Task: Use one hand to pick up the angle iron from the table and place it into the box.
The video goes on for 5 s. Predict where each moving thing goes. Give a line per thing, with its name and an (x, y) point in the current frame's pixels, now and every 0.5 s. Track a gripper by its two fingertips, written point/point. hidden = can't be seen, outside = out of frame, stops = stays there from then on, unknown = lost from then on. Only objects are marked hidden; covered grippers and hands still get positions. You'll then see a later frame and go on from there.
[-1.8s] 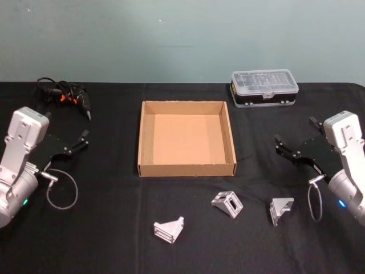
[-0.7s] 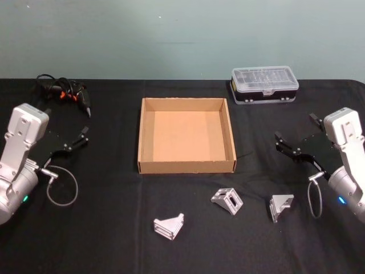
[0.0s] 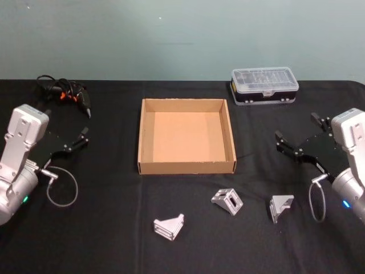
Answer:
silver angle bracket: (281, 208) (281, 208) (281, 208) (281, 208) (281, 208) (281, 208) (280, 207) (279, 206) (277, 200) (265, 166) (236, 121)
robot's right gripper: (279, 135)/(313, 117) (284, 168)/(318, 148) (283, 205)/(315, 184) (276, 215)/(307, 194) (268, 214)/(298, 194) (266, 216)/(295, 196) (267, 214)/(294, 196) (269, 212)/(291, 197) (269, 209)/(291, 194) (254, 171)/(276, 155) (226, 129)/(246, 114)

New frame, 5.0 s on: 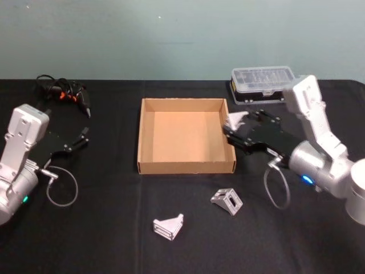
silver angle bracket: (236, 121) (215, 116) (201, 115) (198, 119) (203, 130) stops
robot's right gripper: (226, 129)/(246, 114) (202, 122)/(220, 109) (191, 121)/(208, 108) (188, 124)/(205, 111) (186, 126)/(209, 108) (186, 126)/(209, 108) (197, 132)/(222, 111) (220, 170)/(246, 146) (227, 206)/(254, 181) (223, 208)/(250, 185) (218, 206)/(244, 183)

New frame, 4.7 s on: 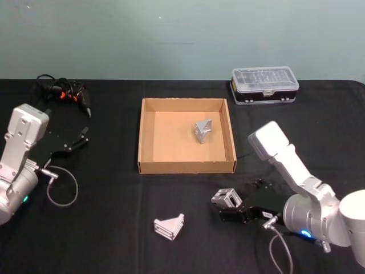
silver angle bracket: (228, 203) (228, 203) (228, 203) (229, 202) (232, 199) (232, 194) (218, 162) (205, 130) (192, 130) (185, 131) (185, 133)
robot's right gripper: (220, 209)/(247, 187) (215, 205)/(241, 182) (212, 201)/(237, 179) (214, 199)/(235, 181) (219, 195)/(230, 185) (220, 194)/(231, 185) (212, 164)/(224, 153) (194, 130)/(206, 121) (175, 124)/(186, 115) (174, 126)/(184, 118) (173, 127)/(185, 117)

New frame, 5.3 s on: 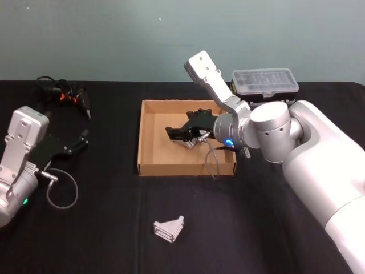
robot's right gripper: (169, 129)/(188, 115) (168, 131)/(191, 113) (171, 140)/(195, 119) (170, 182)/(193, 153) (170, 221)/(187, 185) (170, 235)/(183, 195) (168, 241)/(180, 201) (163, 244)/(176, 207) (168, 244)/(183, 208) (168, 242)/(184, 208) (165, 238)/(183, 206)

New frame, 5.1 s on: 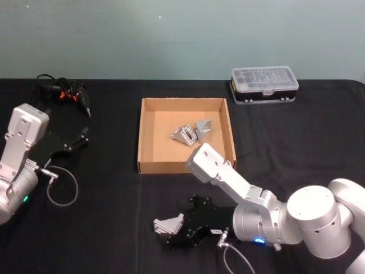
silver angle bracket: (169, 228) (169, 228) (169, 228) (170, 220) (171, 182) (172, 143) (170, 138) (168, 140) (169, 145) (170, 147) (170, 147)
robot's right gripper: (164, 238)/(183, 206) (162, 239)/(180, 207) (164, 235)/(177, 211) (166, 232)/(176, 214) (167, 198)/(177, 181) (168, 144)/(179, 129) (165, 143)/(175, 130) (164, 146)/(174, 133) (163, 146)/(173, 133) (160, 150)/(177, 128) (160, 150)/(178, 126)

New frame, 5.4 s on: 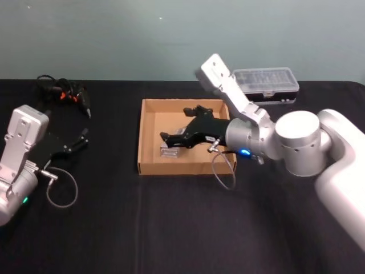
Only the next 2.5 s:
robot's right gripper: (165, 136)/(186, 112) (197, 123)/(227, 104) (223, 125)/(257, 111) stops

